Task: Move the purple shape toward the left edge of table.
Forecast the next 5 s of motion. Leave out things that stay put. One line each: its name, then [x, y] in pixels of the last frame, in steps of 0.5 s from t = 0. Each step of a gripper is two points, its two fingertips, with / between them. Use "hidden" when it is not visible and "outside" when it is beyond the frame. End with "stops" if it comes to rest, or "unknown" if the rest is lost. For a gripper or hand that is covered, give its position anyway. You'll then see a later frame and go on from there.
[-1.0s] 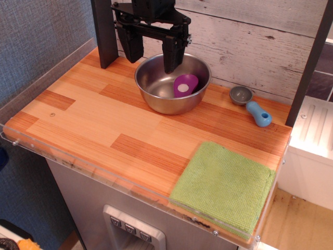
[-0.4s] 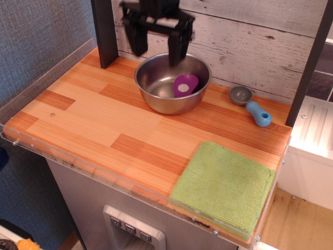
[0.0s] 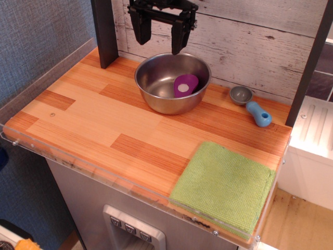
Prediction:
purple toy eggplant: [185, 89] [185, 89] [185, 89] [189, 89] [191, 87] [179, 71] [143, 55] [84, 60] [70, 86] [73, 100] [74, 99]
steel bowl: [173, 83] [173, 83] [173, 83] [181, 84] [185, 80] [178, 82] stops
black robot gripper: [144, 43]/[176, 53] [144, 67]/[175, 77] [153, 80]/[185, 90] [169, 86]/[200, 95] [181, 93]/[197, 97] [168, 76]/[184, 79] [131, 57]/[147, 61] [72, 63]/[88, 66] [59, 86]/[74, 91] [60, 98]/[77, 103] [52, 86]/[75, 93]

